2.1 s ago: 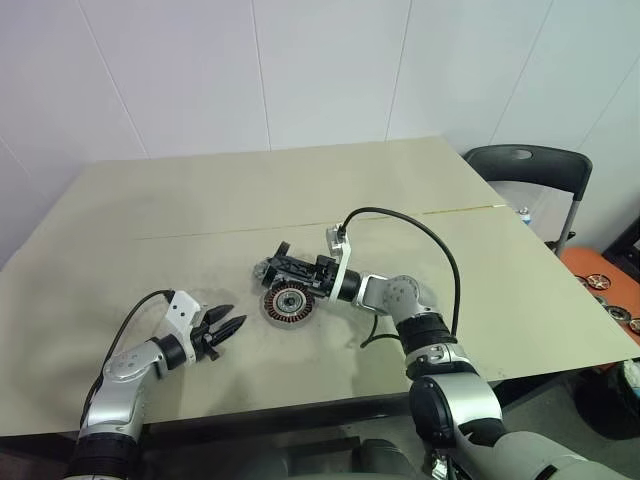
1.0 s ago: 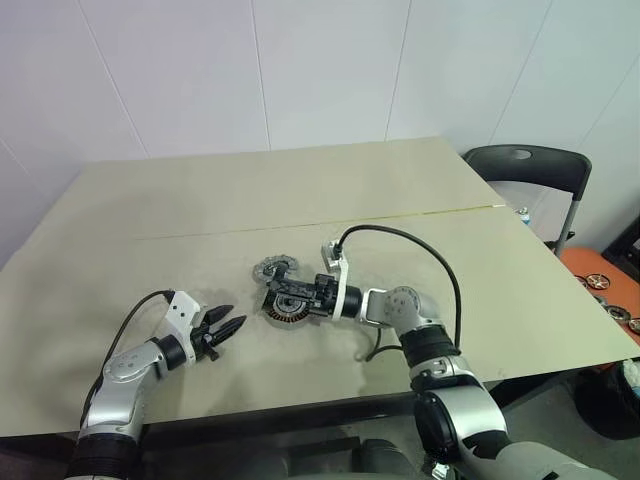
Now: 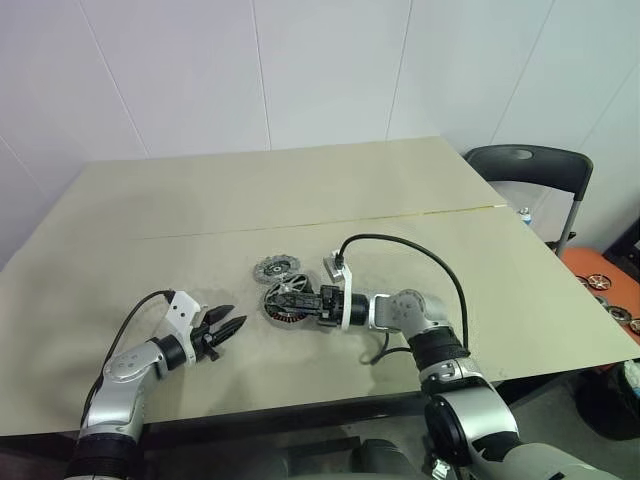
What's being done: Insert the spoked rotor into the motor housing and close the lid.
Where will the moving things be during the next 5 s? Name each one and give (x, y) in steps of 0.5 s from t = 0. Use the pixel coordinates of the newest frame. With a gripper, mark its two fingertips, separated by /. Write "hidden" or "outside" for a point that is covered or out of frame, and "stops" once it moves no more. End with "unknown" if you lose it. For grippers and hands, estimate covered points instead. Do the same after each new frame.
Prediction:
spoked rotor: (287, 294) (296, 294) (304, 294) (305, 301) (301, 303) (294, 290) (288, 277) (288, 276) (292, 290) (301, 298) (304, 289)
right gripper: (269, 300)/(272, 303) (280, 304)/(282, 305) (289, 308)/(291, 306) (291, 319)/(293, 315) (287, 324)/(289, 318) (279, 307)/(281, 302) (271, 289)/(274, 286) (270, 286)/(273, 285) (277, 305)/(280, 303) (291, 321)/(292, 315) (305, 316)/(305, 303)

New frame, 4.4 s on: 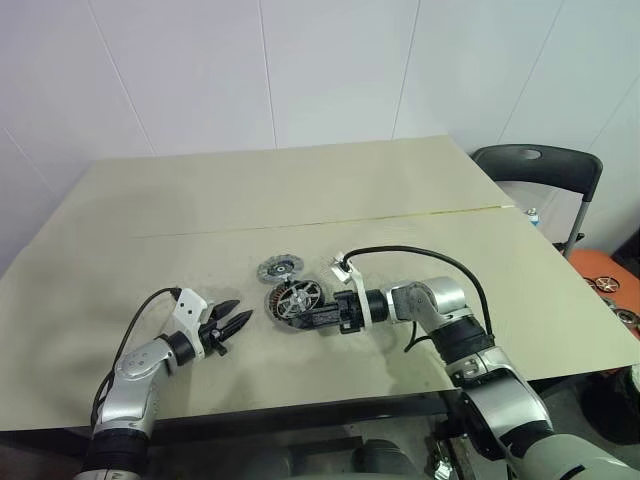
spoked rotor: (300, 300) (303, 291) (306, 282) (308, 278) (308, 279) (306, 281) (296, 283) (297, 289) stops
gray motor lid: (280, 268) (273, 268) (267, 269) stops
left gripper: (240, 301)/(253, 310) (242, 300)/(255, 309) (244, 299)/(257, 308) (245, 299)/(258, 308) (247, 299)/(259, 309) (249, 300)/(262, 310) (251, 300)/(264, 310) (251, 300)/(264, 310) (252, 300)/(265, 311) (261, 279)/(273, 291) (251, 287)/(264, 298)
right gripper: (288, 322)/(290, 317) (302, 317)/(302, 305) (316, 311)/(315, 294) (329, 306)/(326, 286) (334, 289)/(333, 277) (327, 271)/(326, 265) (316, 272)/(314, 265) (321, 258)/(318, 253) (295, 287)/(298, 284) (287, 283)/(292, 279) (305, 306)/(308, 278)

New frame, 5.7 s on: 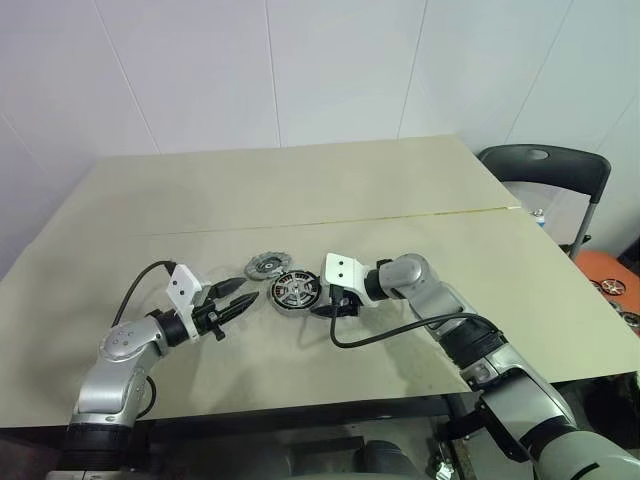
gray motor lid: (267, 265) (273, 260) (271, 260) (286, 257) (305, 252) (306, 253) (305, 253) (310, 255) (315, 266) stops
left gripper: (246, 279)/(259, 292) (247, 266)/(260, 281) (246, 268)/(259, 283) (246, 270)/(259, 284) (247, 271)/(260, 284) (249, 275)/(262, 288) stops
right gripper: (309, 310)/(317, 279) (308, 303)/(313, 291) (309, 305)/(312, 291) (315, 314)/(315, 293) (319, 320)/(318, 294) (306, 305)/(308, 287) (310, 314)/(310, 295) (316, 318)/(314, 287) (304, 314)/(308, 284) (287, 294)/(291, 268) (299, 289)/(304, 275)

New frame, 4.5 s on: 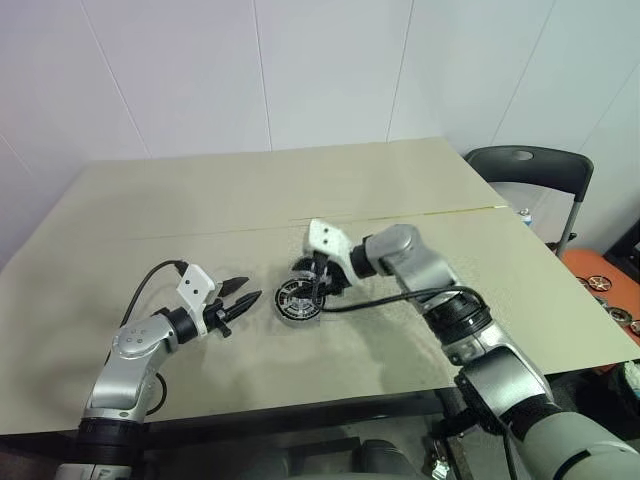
spoked rotor: (300, 299) (300, 299) (299, 299) (299, 299) (297, 300) (297, 302) (304, 306) (312, 314) (320, 313) (323, 320) (326, 325)
round motor housing: (300, 303) (300, 303) (299, 303) (299, 303) (297, 303) (297, 304) (304, 308) (312, 317) (320, 316) (323, 323) (326, 329)
gray motor lid: (316, 266) (316, 266) (315, 265) (315, 263) (306, 255) (295, 249) (298, 261) (306, 277) (314, 286) (312, 294) (310, 300)
right gripper: (287, 294)/(291, 268) (299, 289)/(304, 275) (312, 283)/(316, 282) (303, 268)/(307, 272) (301, 258)/(305, 262) (299, 257)/(303, 258) (303, 267)/(307, 260) (312, 283)/(316, 272) (318, 289)/(321, 276) (324, 288)/(327, 269) (323, 291)/(328, 266)

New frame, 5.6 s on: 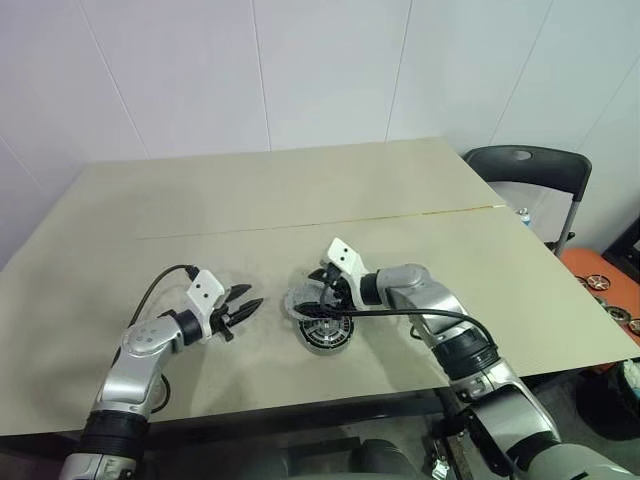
spoked rotor: (326, 325) (324, 325) (322, 324) (322, 325) (323, 327) (328, 329) (333, 333) (332, 341) (331, 344) (334, 346) (336, 345)
round motor housing: (326, 329) (324, 329) (322, 328) (322, 328) (323, 330) (328, 333) (333, 337) (332, 344) (331, 347) (334, 349) (336, 348)
gray motor lid: (310, 301) (313, 300) (317, 297) (317, 298) (318, 305) (326, 319) (332, 326) (331, 330) (328, 329) (334, 338) (336, 340)
right gripper: (293, 307)/(307, 276) (295, 303)/(307, 278) (300, 301)/(311, 281) (300, 303)/(315, 282) (302, 309)/(315, 286) (312, 327)/(318, 296) (319, 336)/(322, 302) (321, 342)/(320, 307) (319, 341)/(318, 307) (326, 351)/(322, 315) (328, 354)/(323, 316)

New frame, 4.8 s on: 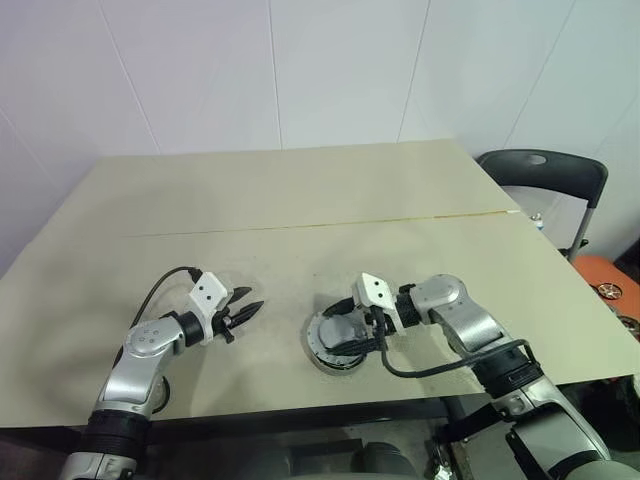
spoked rotor: (336, 345) (337, 346) (339, 347) (338, 346) (342, 347) (344, 350) (345, 351) (341, 348) (330, 337) (318, 326) (317, 299)
round motor housing: (336, 348) (337, 349) (339, 350) (338, 349) (342, 350) (344, 353) (345, 354) (341, 351) (329, 340) (317, 329) (315, 303)
gray motor lid: (335, 338) (337, 344) (339, 346) (338, 344) (342, 344) (344, 346) (345, 347) (342, 343) (330, 329) (319, 316) (319, 289)
left gripper: (252, 288)/(264, 302) (251, 290)/(263, 303) (251, 290)/(262, 303) (249, 291)/(262, 304) (255, 289)/(267, 302) (270, 287)/(281, 301) (275, 288)/(286, 302) stops
right gripper: (326, 351)/(323, 314) (331, 358)/(323, 320) (333, 361)/(325, 322) (332, 359)/(323, 320) (336, 359)/(329, 321) (338, 362)/(331, 323) (338, 363)/(333, 324) (334, 356)/(330, 319) (320, 342)/(320, 306) (307, 328)/(310, 293) (306, 299)/(314, 267)

